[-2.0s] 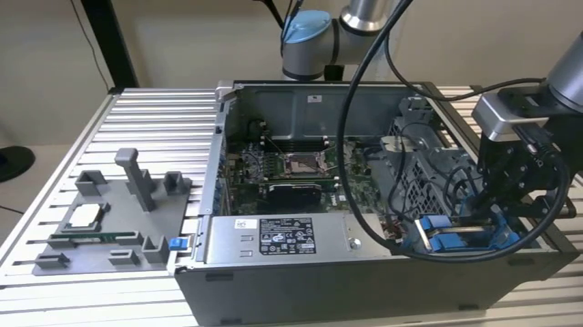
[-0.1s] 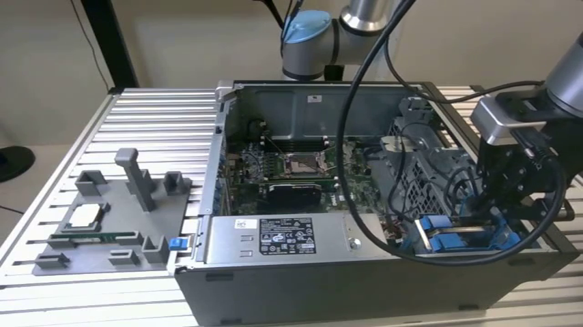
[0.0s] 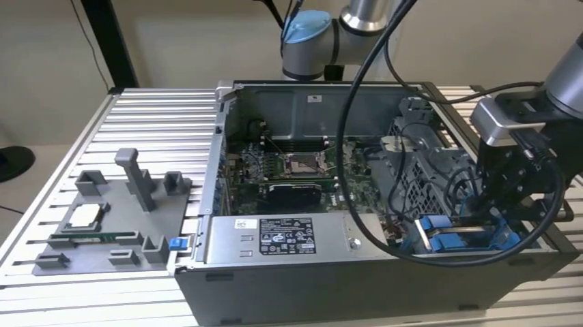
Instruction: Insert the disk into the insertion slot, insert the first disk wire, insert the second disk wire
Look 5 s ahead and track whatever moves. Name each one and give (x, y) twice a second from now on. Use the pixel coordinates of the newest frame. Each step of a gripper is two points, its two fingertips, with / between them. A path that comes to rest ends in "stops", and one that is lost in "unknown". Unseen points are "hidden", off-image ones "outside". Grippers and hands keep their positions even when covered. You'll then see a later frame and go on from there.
gripper: (479, 212)/(479, 212) (477, 215)/(477, 215) (465, 186)/(497, 241) (466, 186)/(498, 241) (472, 175)/(507, 231) (480, 164)/(518, 220) (484, 158)/(523, 215) (484, 158)/(523, 215) (493, 158)/(534, 214) (506, 157)/(549, 213) (515, 156)/(559, 212)

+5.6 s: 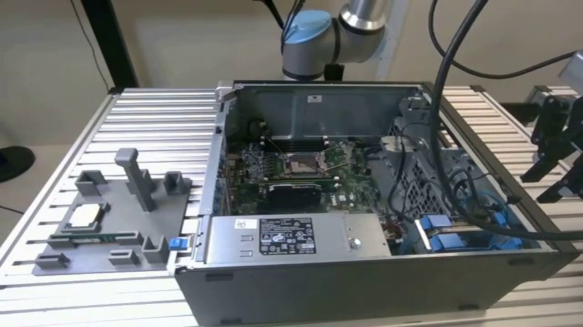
gripper: (522, 156)/(567, 213) (522, 156)/(568, 213) (519, 156)/(564, 212) (516, 156)/(559, 212) (508, 158)/(548, 215) (511, 163)/(551, 222) (510, 161)/(548, 221) (508, 164)/(545, 225) (505, 165)/(542, 225) (511, 195)/(511, 195) (509, 193)/(509, 193)

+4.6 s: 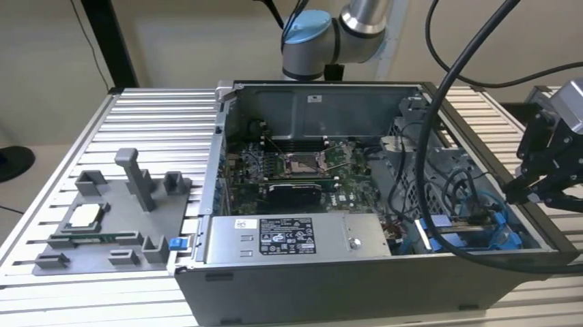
black disk wire with connector: (474, 178) (473, 178) (472, 176) (471, 174) (465, 170) (458, 169) (451, 171) (447, 173) (447, 175) stops
gripper: (510, 195)/(510, 195) (508, 193)/(508, 193) (507, 193)/(507, 193) (505, 188)/(505, 188) (494, 185)/(494, 185) (479, 184)/(479, 184) (464, 185)/(464, 185) (463, 189)/(463, 189) (470, 194)/(470, 194) (469, 197)/(469, 197) (465, 201)/(465, 201)

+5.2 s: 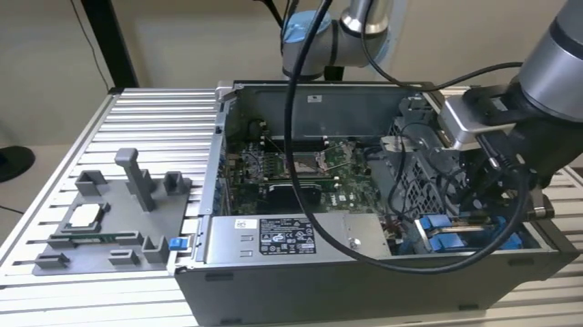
gripper: (464, 203)/(464, 203) (462, 207)/(462, 207) (465, 209)/(465, 209) (466, 210)/(466, 210) (465, 211)/(465, 211) (464, 212)/(465, 212) (464, 213)/(464, 213) (463, 215)/(463, 215) (454, 180)/(484, 239) (462, 168)/(494, 228) (469, 156)/(505, 216)

